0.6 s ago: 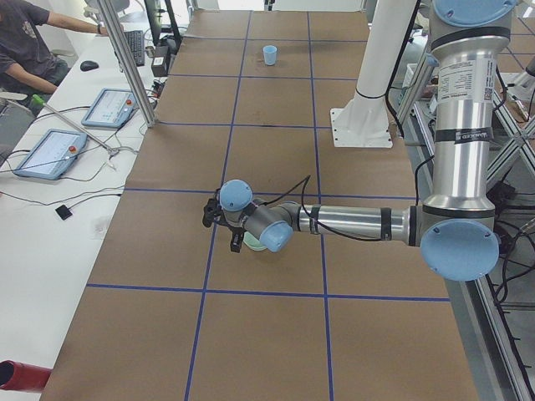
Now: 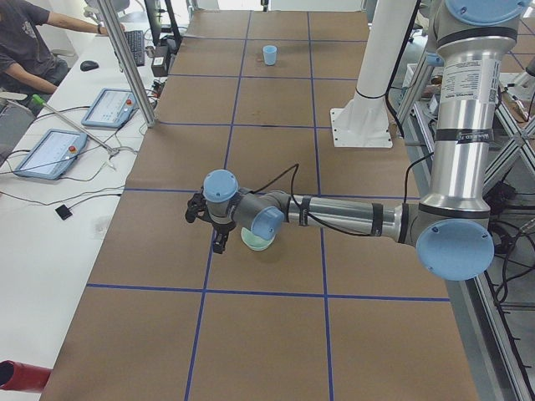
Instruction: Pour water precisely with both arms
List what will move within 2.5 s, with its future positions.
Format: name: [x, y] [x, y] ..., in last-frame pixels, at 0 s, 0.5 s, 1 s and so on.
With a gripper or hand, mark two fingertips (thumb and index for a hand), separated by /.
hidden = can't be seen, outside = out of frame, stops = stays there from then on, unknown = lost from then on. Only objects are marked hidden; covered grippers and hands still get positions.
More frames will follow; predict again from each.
person's hand: [106, 34]/[112, 32] [59, 7]/[62, 4] outside outside outside outside
robot's left gripper: [219, 248]/[229, 224] [209, 254]/[218, 227] [216, 253]/[224, 226] [219, 246]/[226, 219] [221, 240]/[229, 214] [221, 237]/[229, 211]

